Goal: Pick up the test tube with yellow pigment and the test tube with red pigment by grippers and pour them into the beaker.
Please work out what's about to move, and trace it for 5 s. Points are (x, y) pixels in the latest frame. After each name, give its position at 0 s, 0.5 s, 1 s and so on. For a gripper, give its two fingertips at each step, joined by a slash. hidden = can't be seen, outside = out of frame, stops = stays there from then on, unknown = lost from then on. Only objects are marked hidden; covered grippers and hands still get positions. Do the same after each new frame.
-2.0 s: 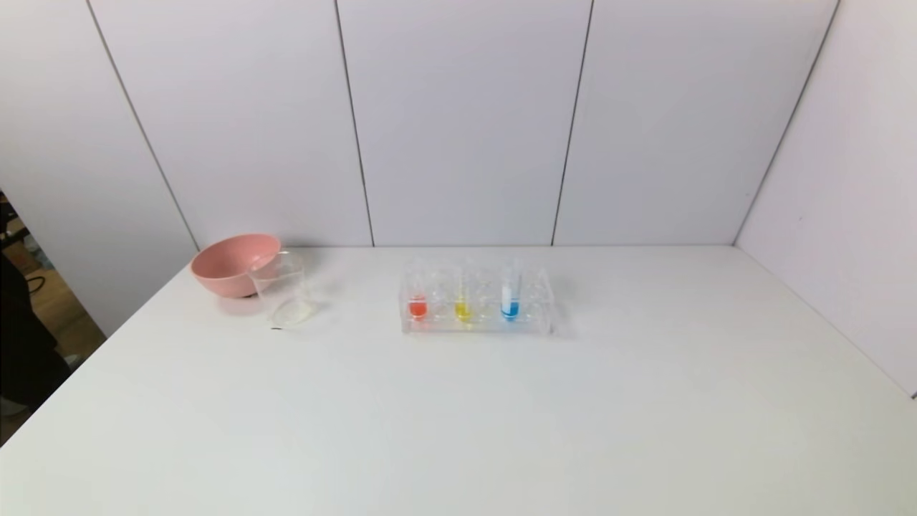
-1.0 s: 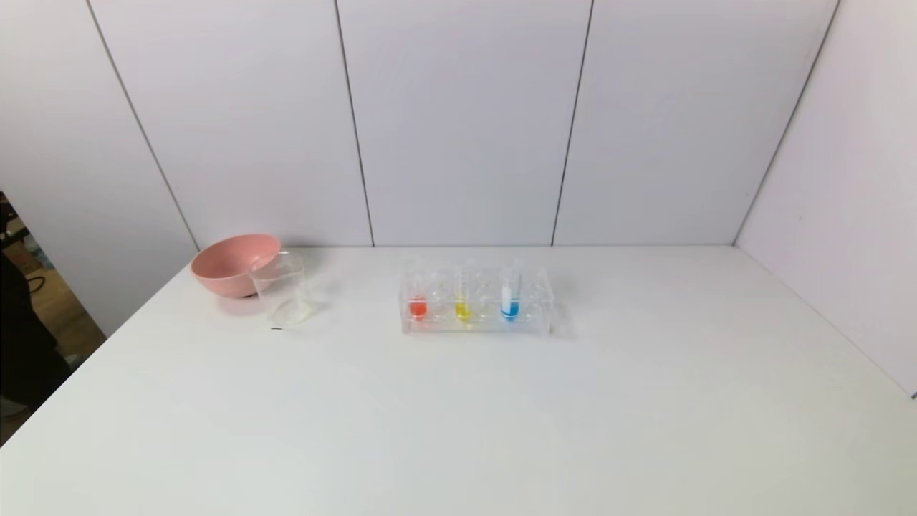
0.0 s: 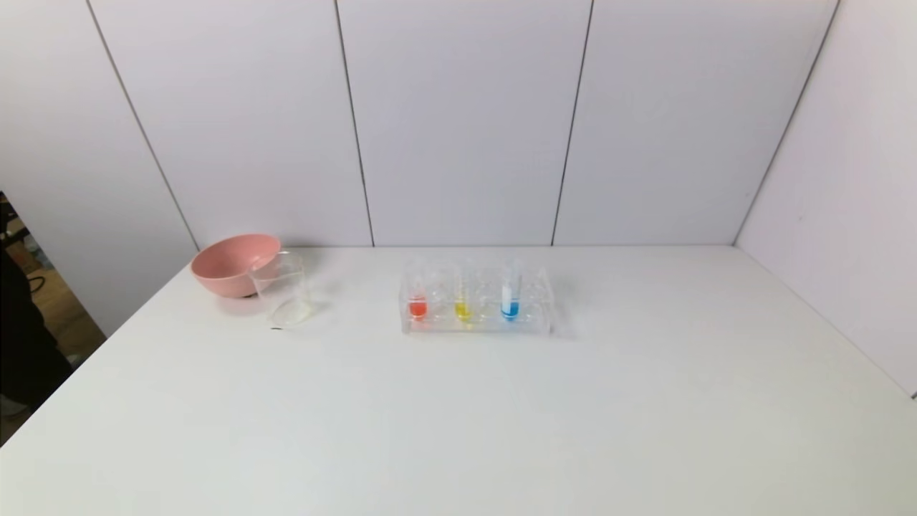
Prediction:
robot's left gripper: outside outside outside/(19, 490) outside/(84, 351) (94, 260)/(181, 270) (182, 252)/(255, 262) (246, 250)/(310, 263) (299, 258)/(361, 271) (340, 262)/(400, 275) (367, 272)/(425, 286) (381, 273)/(437, 286)

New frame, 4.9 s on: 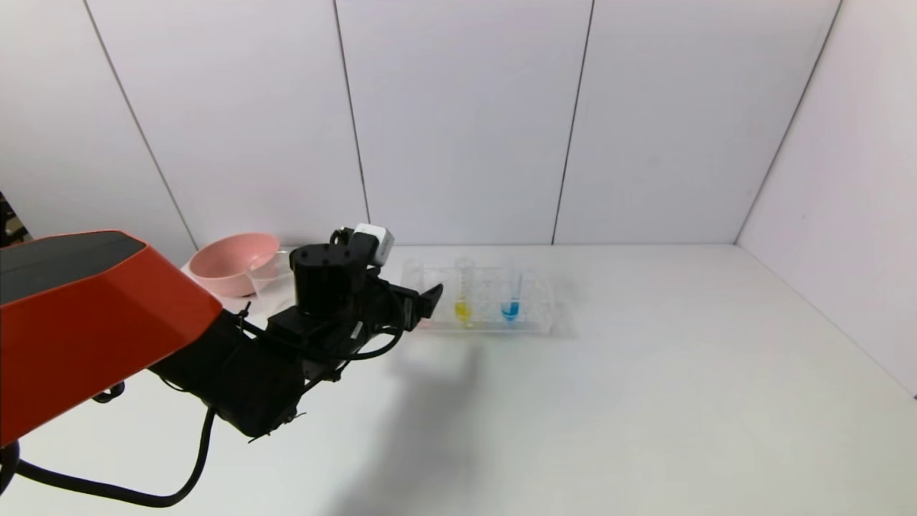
test tube with red pigment: (415, 292) (415, 292) (415, 292) (415, 292) (415, 292) (415, 292) (413, 285) (407, 270) (395, 256) (382, 241) (356, 223)
robot's left gripper: (381, 274)/(437, 288) (384, 274)/(438, 286) (384, 268)/(437, 281) (385, 268)/(439, 280) (395, 273)/(431, 281) (407, 275)/(420, 278) (405, 270)/(418, 273) (402, 259)/(415, 262) (396, 245)/(410, 248) (387, 231)/(401, 233) (348, 209)/(364, 211)

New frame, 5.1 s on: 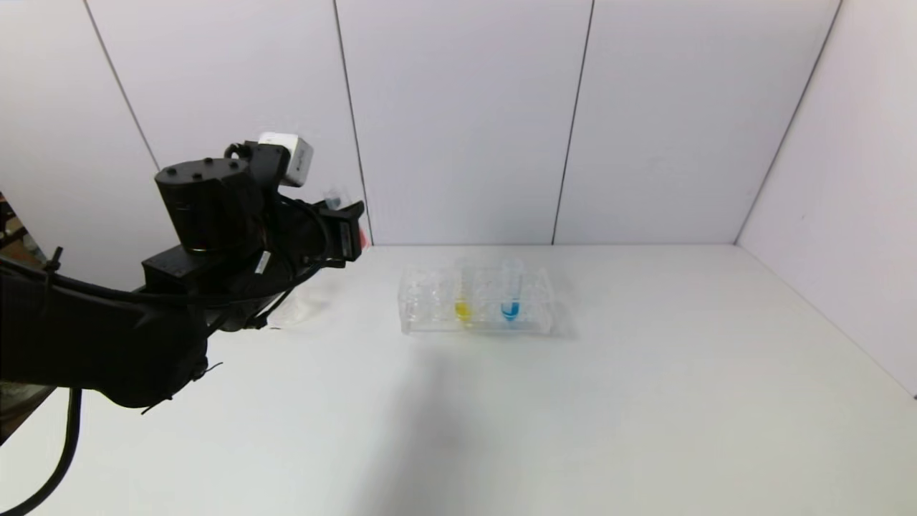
test tube with red pigment: (347, 218) (283, 191) (248, 191) (216, 202) (191, 216) (177, 234) (168, 245) stops
robot's left gripper: (337, 202)/(353, 204) (280, 176)/(296, 176) (236, 180)/(253, 180) (198, 188)/(216, 187) (174, 211)/(191, 211) (168, 225)/(184, 226) (170, 236)/(185, 238) (167, 225)/(182, 229) (174, 220)/(188, 225) (170, 225)/(182, 232) (177, 232)/(186, 241)

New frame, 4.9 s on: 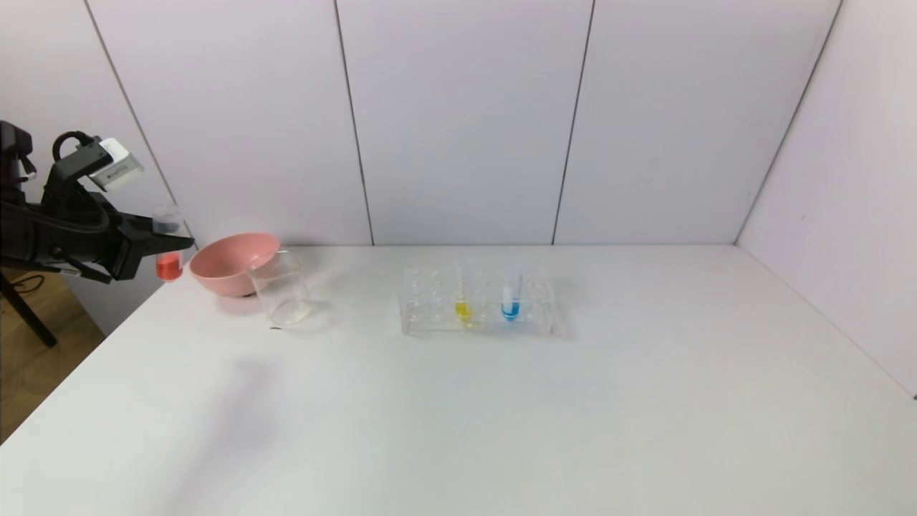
test tube with red pigment: (169, 242) (175, 242) (181, 242) (184, 242) (191, 243) (196, 249) (197, 257) (201, 258) (205, 257) stops
robot's left gripper: (175, 231)/(185, 240) (186, 232)/(194, 242) (191, 234)/(197, 245) (195, 235)/(200, 246) (205, 234)/(210, 246) (208, 240)/(212, 253) (210, 249)/(213, 262) (212, 251)/(214, 264) (216, 251)/(219, 264) stops

